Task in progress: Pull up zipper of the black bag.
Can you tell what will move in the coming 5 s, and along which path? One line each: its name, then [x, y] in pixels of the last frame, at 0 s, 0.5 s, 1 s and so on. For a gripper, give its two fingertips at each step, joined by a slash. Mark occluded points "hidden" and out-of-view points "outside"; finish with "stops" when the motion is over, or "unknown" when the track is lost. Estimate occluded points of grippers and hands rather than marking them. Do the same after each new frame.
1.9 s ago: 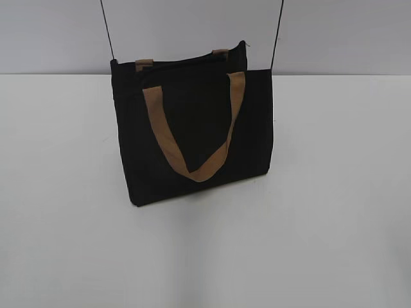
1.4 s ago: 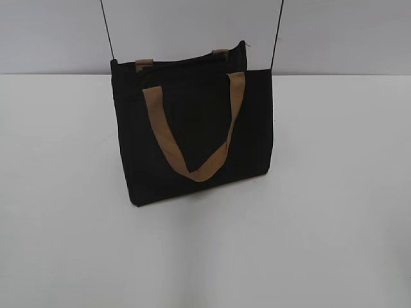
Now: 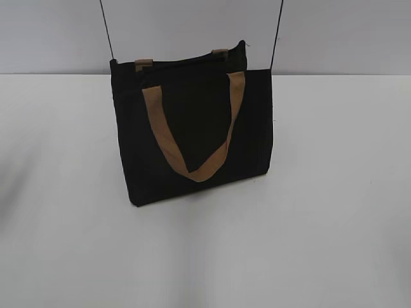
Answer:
metal zipper pull with ring: hidden hidden hidden hidden hidden hidden hidden [110, 118] [115, 99] [131, 95] [129, 85]
robot's left gripper: outside [37, 99]/[55, 98] [91, 127]/[105, 130] [119, 143]/[131, 149] [133, 137]/[145, 142] [132, 133]/[138, 136] [130, 133]/[130, 133] [117, 129]/[118, 129] [94, 90]/[94, 90] [77, 60]/[77, 60] [78, 54]/[78, 54]

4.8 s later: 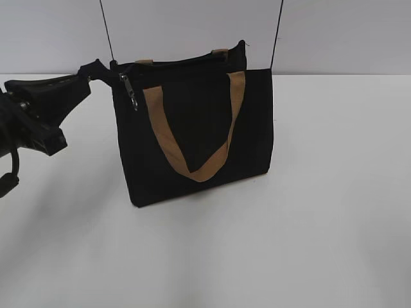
metal zipper pull with ring: [130, 92] [128, 78] [128, 69] [127, 64] [128, 63] [128, 63] [128, 62] [128, 61] [129, 60] [131, 57] [132, 57]
robot's left gripper: [83, 65]/[83, 65] [76, 34]/[76, 34] [79, 26]/[79, 26] [75, 15]/[75, 15] stops
robot's right gripper: outside outside [390, 123]/outside [315, 88]/[337, 72] [200, 80]/[223, 63] [144, 79]/[164, 57] [125, 82]/[146, 63] [131, 79]/[142, 69] [134, 73]/[145, 65] [140, 74]/[141, 73] [142, 74]/[142, 74]

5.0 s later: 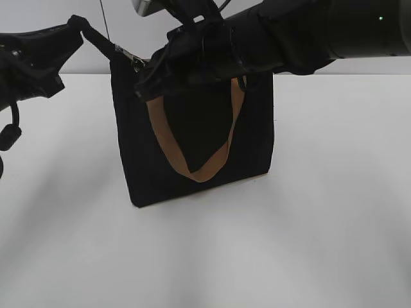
metal zipper pull with ring: [132, 57] [145, 57] [150, 57] [164, 57] [169, 59] [171, 61] [173, 59] [176, 53] [198, 48] [231, 45] [234, 52]
robot's left gripper: [73, 16]/[73, 16] [69, 20]/[69, 20] [61, 22]/[61, 22] [61, 26]/[61, 26] [55, 25]/[55, 25] [53, 27]/[53, 27] [53, 29]/[53, 29] stops
robot's right gripper: [142, 75]/[142, 75] [162, 68]/[162, 68] [161, 67]/[161, 67] [181, 66]/[181, 66] [183, 67]/[183, 67] [186, 70]/[186, 70] [188, 67]/[188, 67] [189, 55]/[189, 55] [218, 48]/[218, 48] [244, 44]/[244, 44] [251, 43]/[251, 43]

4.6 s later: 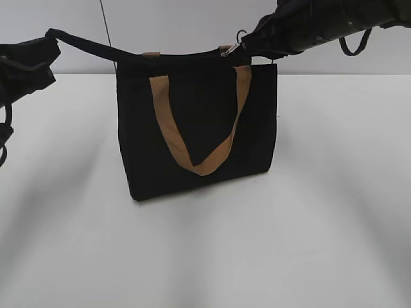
metal zipper pull with ring: [234, 45] [234, 53] [233, 61] [232, 64] stops
robot's left gripper: [51, 30]/[51, 30] [53, 30]/[53, 30] [63, 40]/[66, 41] [55, 50]/[78, 51] [35, 96]/[61, 96] [2, 139]/[33, 136] outside/[14, 137] outside outside outside outside
robot's right gripper: [246, 43]/[246, 43] [251, 44]/[251, 44] [244, 46]/[256, 42] [247, 40]/[261, 33] [252, 42]/[266, 33] [276, 61]/[291, 53] [388, 108]/[408, 107] outside outside outside outside

